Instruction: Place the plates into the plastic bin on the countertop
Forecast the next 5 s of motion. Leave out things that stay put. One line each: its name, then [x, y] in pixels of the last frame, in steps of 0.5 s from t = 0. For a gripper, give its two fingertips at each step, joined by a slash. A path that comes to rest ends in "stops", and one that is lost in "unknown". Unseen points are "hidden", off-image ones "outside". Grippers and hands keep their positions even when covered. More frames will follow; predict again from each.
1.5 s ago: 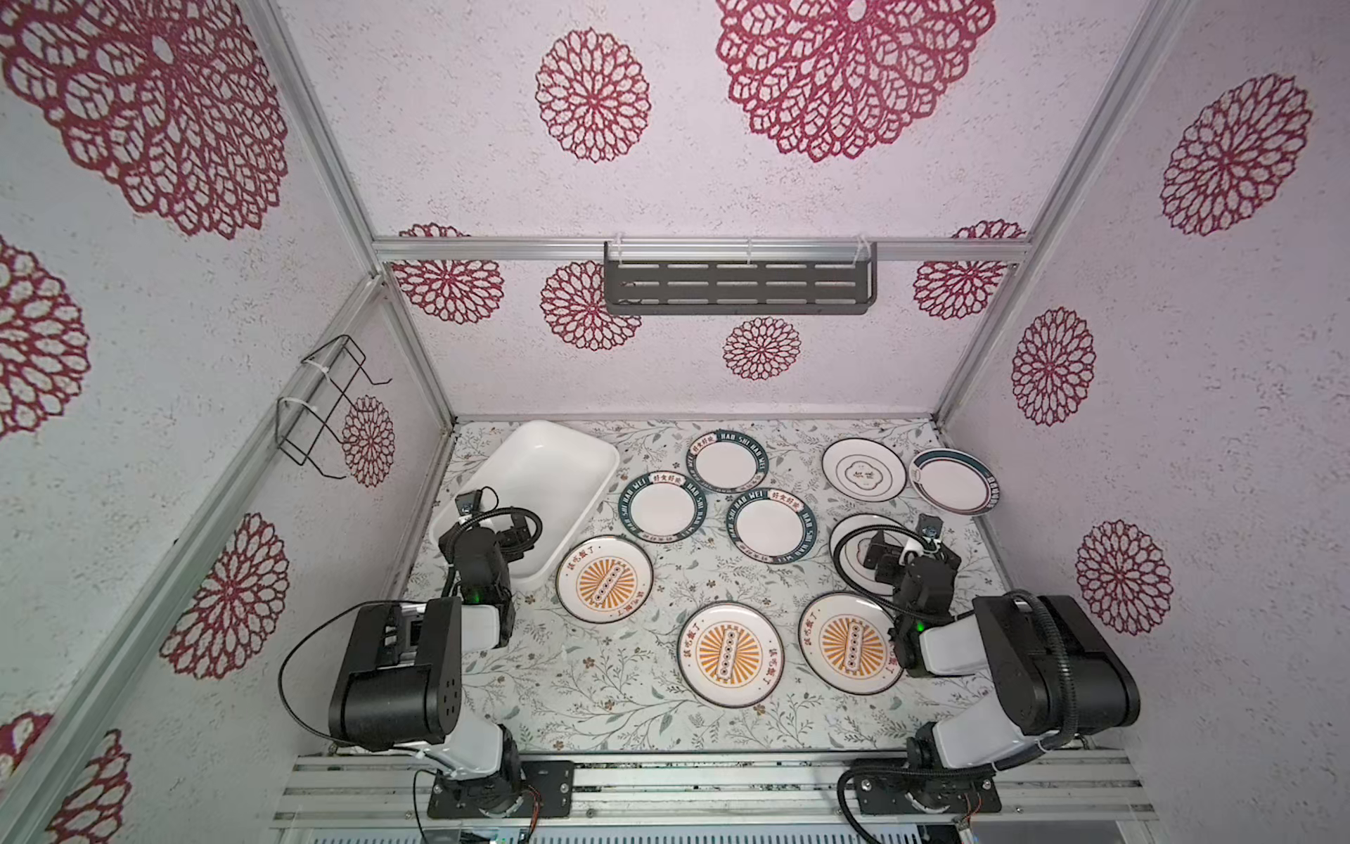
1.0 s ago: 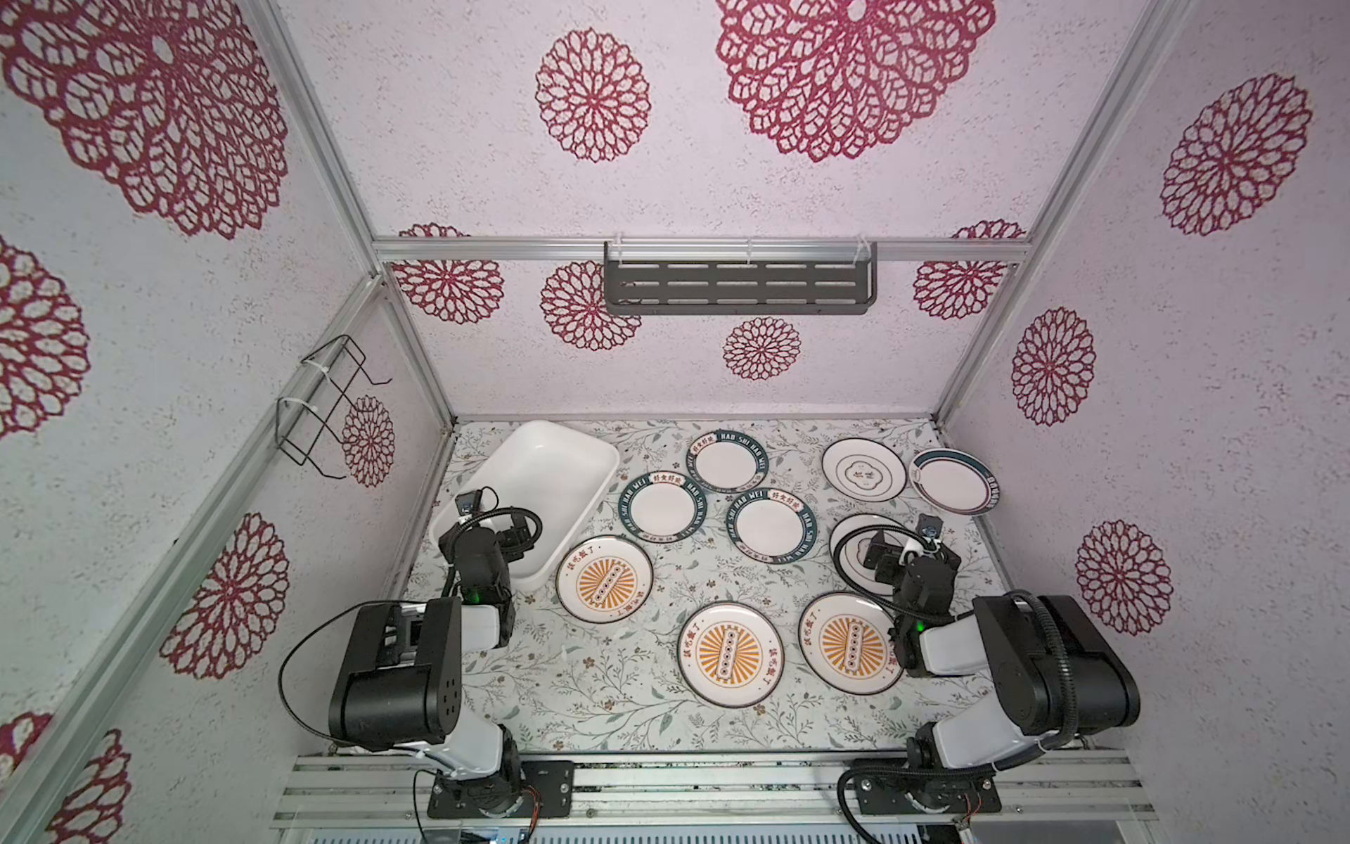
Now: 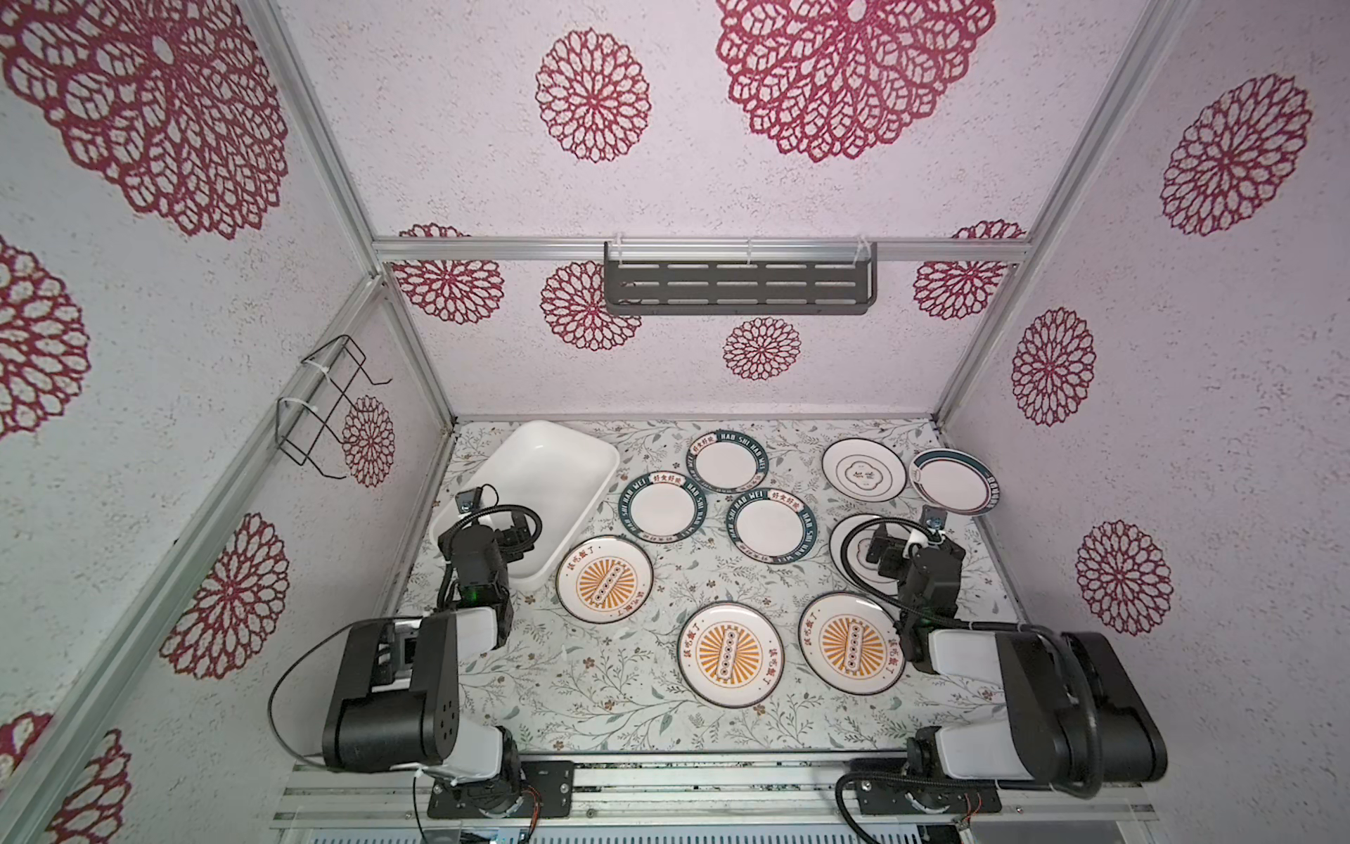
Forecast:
green-rimmed plate: [770, 525] [770, 525] [770, 525] [770, 525] [770, 525] [770, 525] [770, 525] [772, 527] [775, 529] [785, 513] [770, 498]
robot's left gripper: [459, 525]/[511, 511] [522, 463]/[569, 441] [636, 517]/[677, 497] [627, 498]/[671, 481] [673, 519]/[719, 516] [691, 515]/[736, 515] [690, 515]/[735, 515] [686, 515]/[731, 514] [683, 518]/[729, 515] [698, 506]/[743, 506] [704, 508]/[731, 501]
robot's right gripper: [881, 524]/[938, 536] [827, 485]/[876, 496] [742, 536]/[781, 550] [756, 513]/[797, 535] [793, 539]/[824, 572] [794, 539]/[817, 572] [794, 540]/[810, 565] [796, 549]/[801, 557] [801, 550]/[802, 552] [826, 530]/[827, 532] [812, 516]/[813, 518]

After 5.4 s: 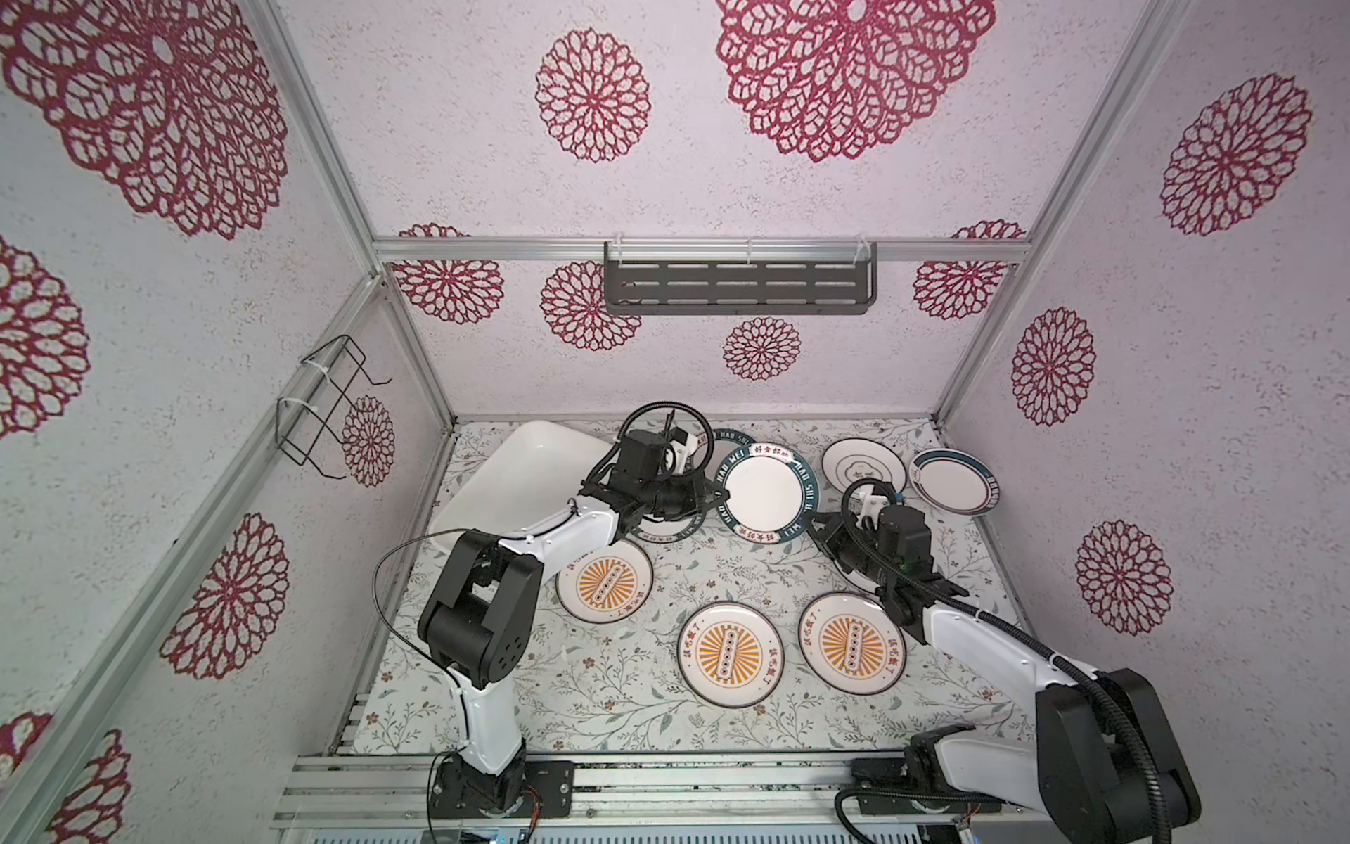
green-rimmed plate: [764, 492] [732, 492] [629, 454] [564, 478] [539, 487] stops
robot's left gripper: [726, 497]/[728, 496] [696, 499]/[698, 498] [598, 471]/[600, 470] [513, 502]/[514, 500] [518, 520]/[519, 517] [523, 508]/[523, 506] [522, 516]/[531, 495] [513, 525]/[536, 487] [551, 473]/[593, 450] [723, 500]/[765, 502] [773, 512]/[815, 525]
robot's right gripper: [803, 516]/[805, 517] [796, 500]/[810, 519] [776, 497]/[801, 522] [727, 497]/[751, 514] [720, 497]/[745, 512] [734, 497]/[763, 515] [739, 500]/[770, 519] [751, 508]/[785, 529] [809, 517]/[850, 547] [882, 571]/[929, 615] [911, 631]/[948, 686]

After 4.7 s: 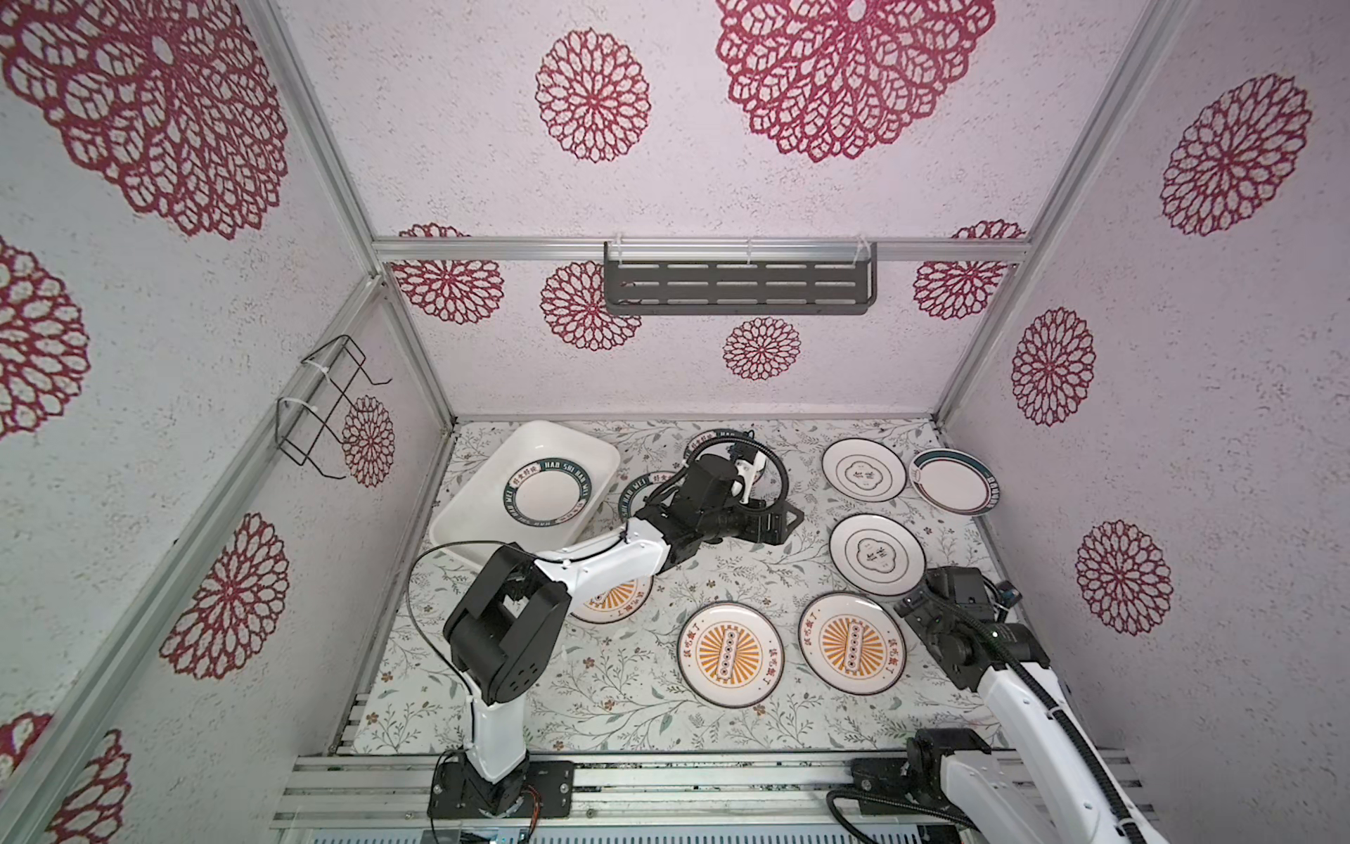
orange sunburst plate: [852, 641] [852, 641] [852, 641] [825, 618] [798, 594] [785, 583] [783, 578] [780, 572] [755, 541] [693, 504] [594, 483]
robot's left gripper: [759, 507]/[801, 515] [773, 517]/[815, 532] [757, 528]/[800, 543] [735, 538]/[778, 549] [736, 559]/[774, 567] [727, 556]/[756, 556] [738, 564]/[753, 562] [741, 555]/[744, 555] [718, 536]/[720, 535] [660, 484]/[662, 483] [548, 498]/[550, 496]
robot's right gripper: [912, 605]/[955, 657] [893, 629]/[929, 682] [874, 621]/[902, 673] [845, 592]/[866, 637] [816, 573]/[836, 613] [796, 562]/[816, 600] [795, 561]/[816, 599] [794, 560]/[816, 597] [791, 550]/[818, 584] [767, 526]/[795, 552] [703, 514]/[730, 532]

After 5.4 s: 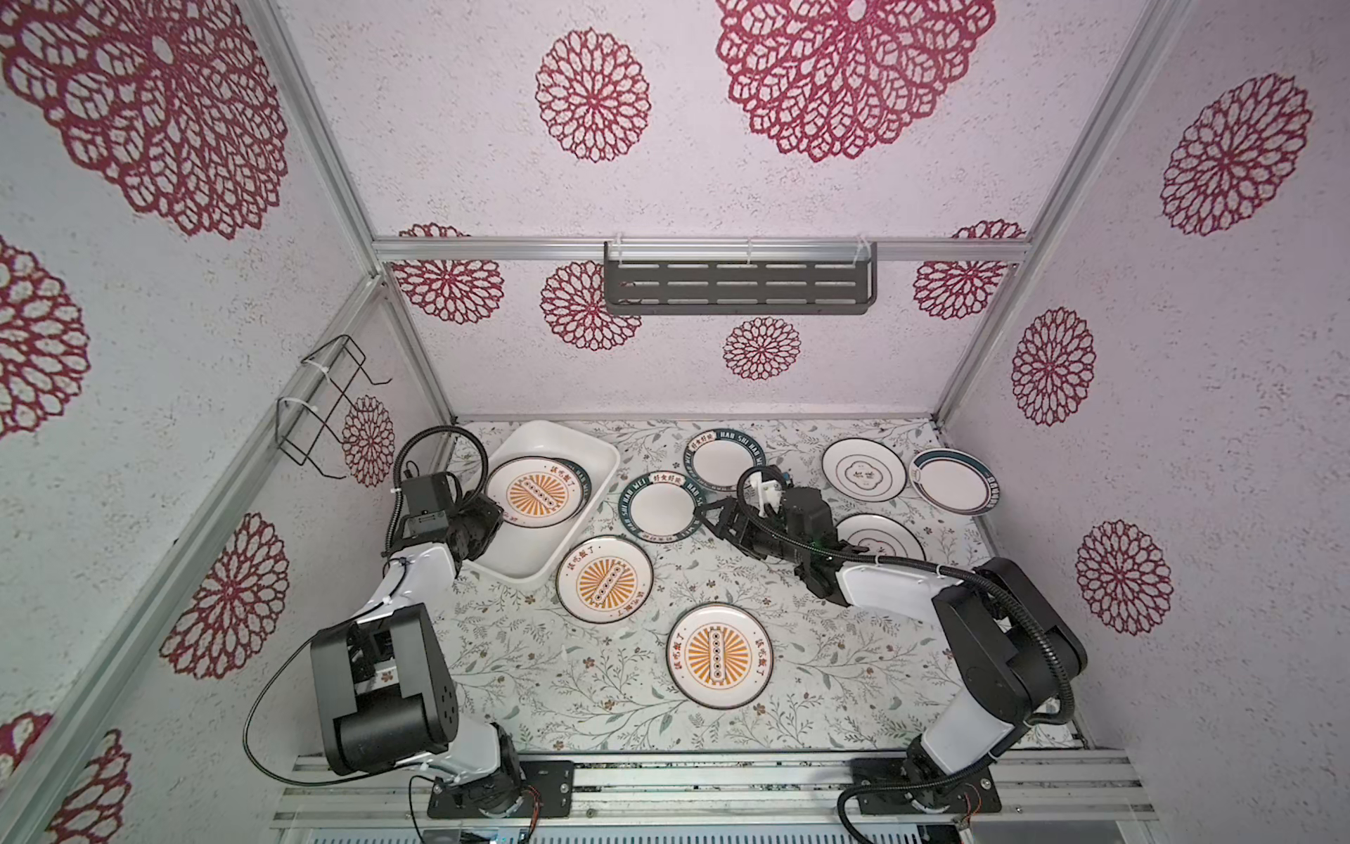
robot's left gripper: [500, 512]/[502, 510] [501, 505]/[502, 502] [511, 498]/[512, 496] [516, 499]/[517, 496] [517, 509]/[525, 495] [512, 512]/[526, 486] [518, 508]/[538, 474] [558, 511]/[573, 474] [567, 503]/[579, 465] [561, 494]/[572, 456] [567, 440]/[595, 413]
robot's right gripper: [694, 512]/[720, 528] [693, 512]/[722, 525] [709, 513]/[743, 526] [712, 516]/[747, 530] [714, 517]/[750, 531] [714, 518]/[750, 531] [717, 518]/[753, 532] [717, 519]/[754, 534] [719, 520]/[756, 535] [724, 524]/[762, 539] [751, 516]/[790, 536]

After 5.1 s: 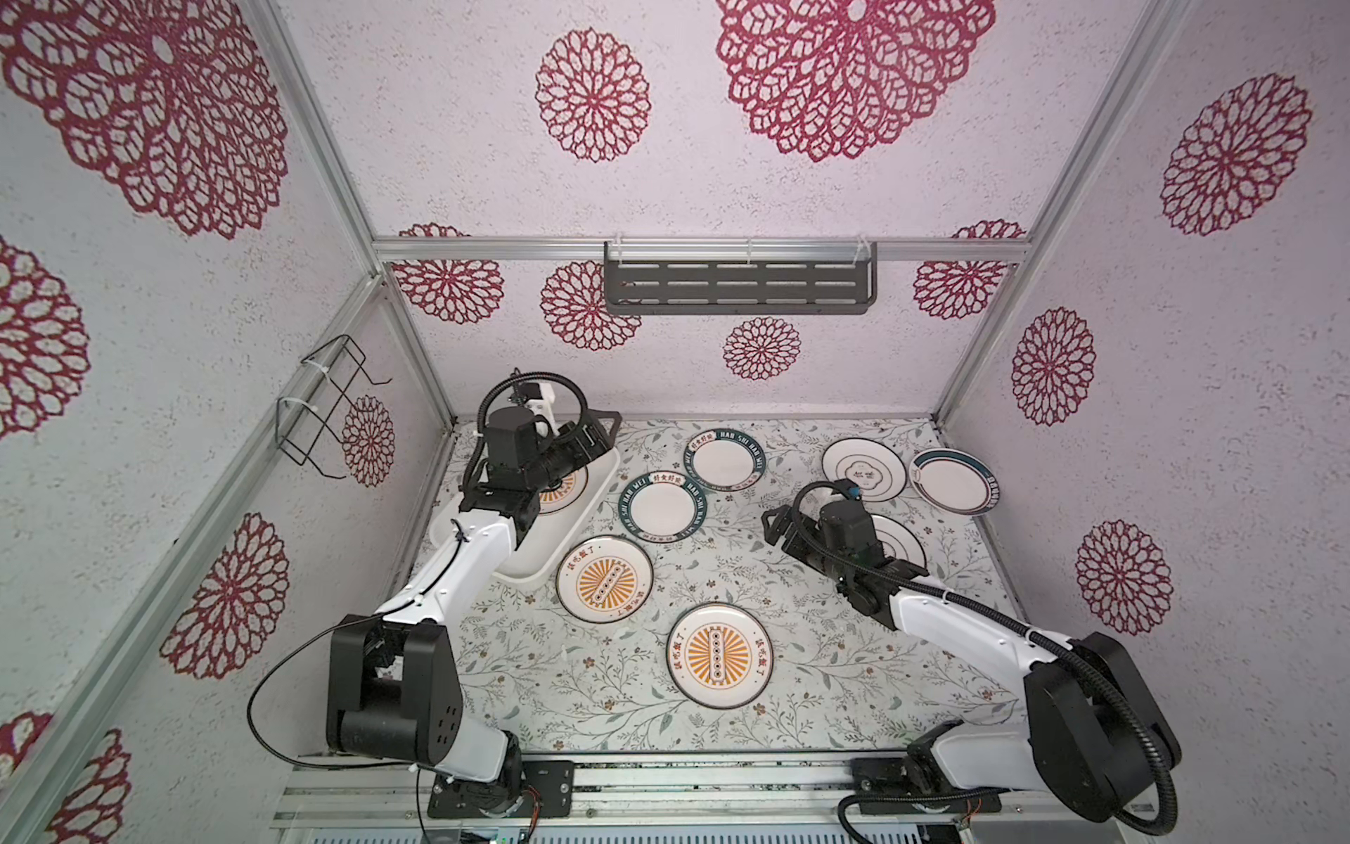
white plate with thin dark rim: [875, 553] [875, 553] [875, 553] [875, 553] [875, 553] [872, 550] [864, 541] [857, 537] [829, 528] [795, 517] [775, 508]
robot's left gripper: [587, 438]/[619, 417] [704, 466]/[741, 467] [784, 526]/[823, 542] [779, 528]/[819, 543] [775, 529]/[815, 543] [773, 528]/[814, 541] [771, 529]/[812, 543] [767, 515]/[809, 528] [734, 499]/[772, 500] [729, 498]/[764, 491] [719, 498]/[740, 488]
robot's right gripper: [764, 516]/[804, 539] [850, 535]/[889, 573] [902, 576]/[932, 620] [896, 581]/[918, 618] [894, 565]/[908, 594] [899, 581]/[901, 588] [897, 580]/[898, 583] [908, 580]/[909, 583] [863, 547]/[865, 549] [835, 530]/[836, 532] [815, 523]/[816, 525]

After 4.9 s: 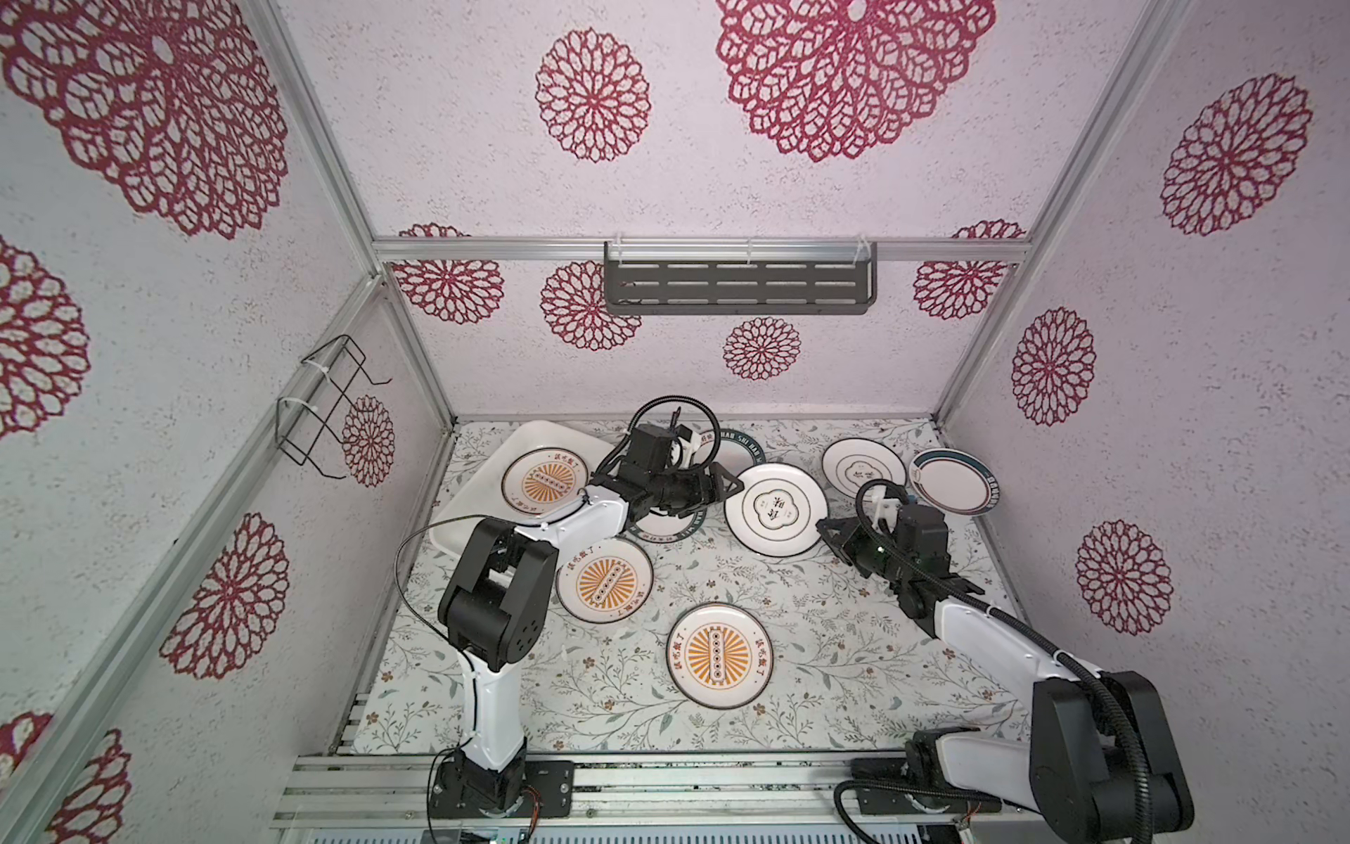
white plate with thin dark rim: [776, 509] [772, 504] [759, 506] [701, 482] [635, 455] [566, 462] [543, 474] stops
robot's left gripper: [717, 499]/[744, 487] [733, 492]/[735, 491] [722, 499]/[723, 498] [700, 487]/[702, 485] [613, 459]/[614, 457] [519, 473]/[520, 471] [513, 487]/[514, 485] [510, 488]/[512, 486] [510, 489]/[513, 483] [509, 502]/[522, 478] [510, 498]/[531, 467]
robot's right gripper: [817, 524]/[818, 526] [813, 519]/[815, 520] [796, 499]/[818, 526] [800, 495]/[823, 521] [772, 495]/[795, 515] [714, 498]/[737, 511] [714, 497]/[739, 509] [721, 497]/[747, 510] [723, 498]/[750, 512] stops

